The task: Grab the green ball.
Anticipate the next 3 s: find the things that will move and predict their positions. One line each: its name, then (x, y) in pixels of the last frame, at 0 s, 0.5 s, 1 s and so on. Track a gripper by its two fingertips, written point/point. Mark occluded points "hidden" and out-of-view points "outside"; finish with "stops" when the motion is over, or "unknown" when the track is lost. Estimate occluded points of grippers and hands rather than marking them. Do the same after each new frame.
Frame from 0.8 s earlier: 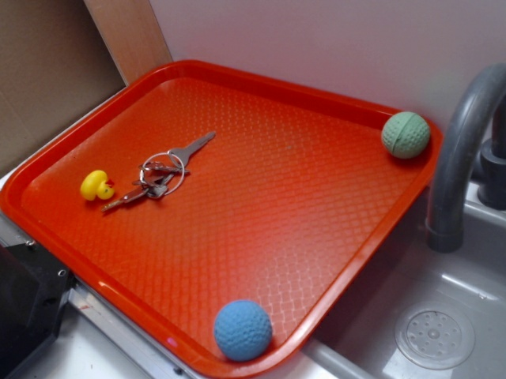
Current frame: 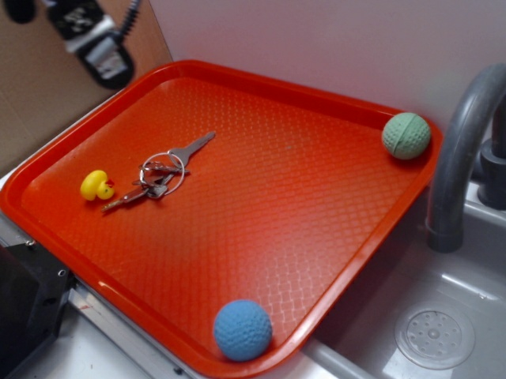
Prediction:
green dimpled ball: (406, 136) (406, 136) (406, 136) (406, 136) (408, 135) (392, 126) (298, 86)
robot's right gripper: (114, 33)/(132, 58) (183, 12)/(182, 47) (219, 31)/(221, 66) (344, 91)/(364, 129) (398, 122)/(428, 155) (421, 137)/(442, 159) (320, 115)/(330, 129)

